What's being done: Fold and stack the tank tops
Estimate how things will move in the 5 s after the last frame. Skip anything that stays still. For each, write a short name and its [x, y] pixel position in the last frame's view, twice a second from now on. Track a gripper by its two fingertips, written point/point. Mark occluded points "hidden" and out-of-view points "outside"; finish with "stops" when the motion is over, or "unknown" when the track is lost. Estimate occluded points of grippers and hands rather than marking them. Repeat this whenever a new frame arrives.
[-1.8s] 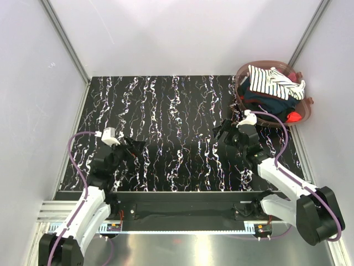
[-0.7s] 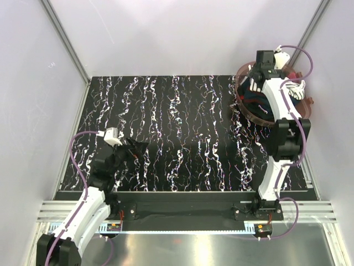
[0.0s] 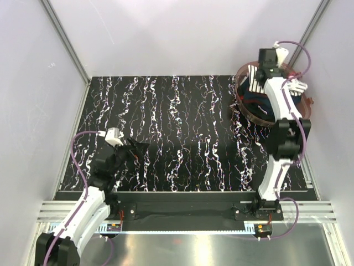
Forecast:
black-and-white striped tank top: [275, 82] [212, 116] [177, 154] [173, 174] [173, 174] [173, 174] [175, 174] [184, 166] stops
robot's left gripper: [135, 146]/[148, 144] [136, 144]/[150, 143] [134, 143]/[147, 142] [132, 147]/[146, 144] [132, 147]/[146, 144] [133, 148]/[147, 145] [134, 148]/[148, 145] [134, 145]/[146, 142] [132, 152]/[140, 149] [133, 157]/[141, 153] [136, 159]/[141, 157]
robot's right gripper: [263, 78]/[263, 78] [214, 53]/[214, 53] [202, 104]/[216, 102] [203, 146]/[211, 146] [191, 156]/[198, 156] [191, 162]/[193, 162] [196, 152]/[196, 152] [212, 126]/[212, 126] [214, 131]/[214, 131] stops

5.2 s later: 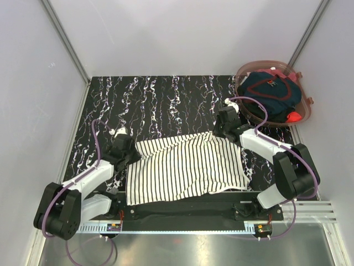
black-and-white striped tank top: [184, 167] [184, 165] [179, 156] [175, 147] [170, 139] [176, 120] [176, 119] [176, 119] [176, 119] [176, 119] [171, 123]
robot's left gripper: [139, 156]/[140, 155] [138, 136]/[138, 136] [113, 90]/[113, 90] [99, 95]/[99, 95] [113, 96]/[113, 96] [120, 94]/[131, 83] [125, 126]/[137, 114] [132, 156]/[142, 148] [134, 158]/[141, 153] [141, 159]/[141, 159] [123, 155]/[123, 155]
robot's right gripper: [214, 131]/[214, 131] [213, 124]/[213, 124] [209, 78]/[209, 78] [222, 93]/[222, 93] [212, 89]/[212, 89] [200, 73]/[212, 76] [212, 106]/[220, 108] [214, 131]/[219, 132] [213, 133]/[217, 134] [217, 132]/[222, 133] [219, 135]/[223, 136]

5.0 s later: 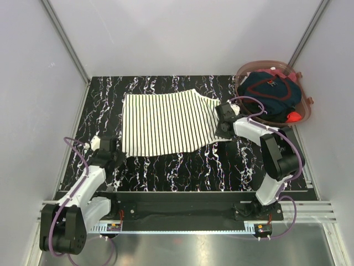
robot's left gripper: [123, 156]/[123, 156] [123, 156]/[123, 156] [122, 155]/[122, 155] [122, 152]/[122, 152] [122, 147]/[122, 147] [120, 143]/[120, 143] [120, 143]/[120, 143] [119, 143]/[119, 143] [119, 143]/[119, 143] [120, 145]/[120, 145] [120, 146]/[120, 146]
robot's right gripper: [219, 135]/[223, 136] [226, 134]/[229, 135] [231, 127]/[235, 128] [194, 145]/[206, 143] [181, 153]/[191, 146] [183, 146]/[195, 138] [201, 144]/[208, 140] [210, 141]/[217, 139] [202, 144]/[206, 142] [201, 147]/[204, 147] [199, 148]/[203, 148]

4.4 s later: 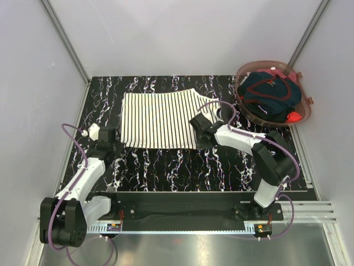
robot's left gripper: [120, 145]/[120, 145] [120, 145]/[120, 145] [120, 149]/[120, 149] [120, 151]/[120, 151] [119, 140]/[119, 140] [119, 133]/[119, 133] [117, 127]/[121, 122] [112, 135]/[122, 123] [117, 141]/[124, 133] [118, 143]/[125, 135] [120, 143]/[125, 138]
robot's right gripper: [200, 147]/[204, 147] [198, 148]/[203, 148] [203, 150]/[204, 150] [201, 137]/[202, 137] [202, 126]/[202, 126] [201, 120]/[201, 120] [199, 114]/[205, 114] [209, 120]/[220, 121] [214, 122]/[223, 124] [214, 126]/[222, 128] [215, 127]/[223, 130]

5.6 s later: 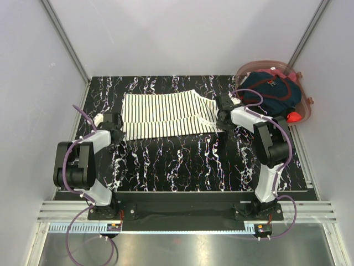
black-and-white striped tank top: [170, 115] [170, 120] [168, 125] [168, 126] [168, 126] [169, 126] [175, 124] stops
robot's left gripper: [120, 139]/[120, 139] [121, 146]/[121, 146] [117, 159]/[120, 154] [112, 153]/[116, 148] [112, 151]/[116, 146] [113, 150]/[116, 146] [114, 148]/[118, 143] [117, 121]/[123, 115] [114, 109]/[122, 103] stops
robot's right gripper: [222, 129]/[223, 129] [227, 137]/[227, 137] [229, 150]/[231, 151] [216, 113]/[223, 116] [214, 105]/[221, 108] [220, 108]/[220, 108] [224, 103]/[231, 105] [207, 90]/[214, 92] [195, 91]/[201, 92] [191, 97]/[196, 98] [191, 95]/[196, 95]

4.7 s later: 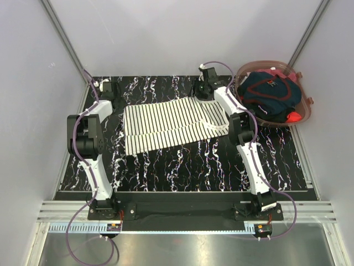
robot's left gripper: [117, 110]/[124, 105] [116, 107]/[123, 103] [119, 108]/[125, 105] [124, 108]/[124, 108] [123, 104]/[123, 104] [125, 105]/[125, 105] [124, 109]/[124, 109] [125, 117]/[125, 117] [126, 122]/[126, 122] [125, 123]/[125, 123] [127, 131]/[127, 131]
robot's right gripper: [189, 97]/[195, 97] [191, 95]/[196, 95] [193, 95]/[193, 95] [193, 95]/[193, 95] [194, 95]/[194, 95] [195, 91]/[195, 91] [197, 92]/[197, 92] [199, 99]/[199, 99] [202, 105]/[202, 105] [203, 107]/[203, 107] [205, 116]/[205, 116]

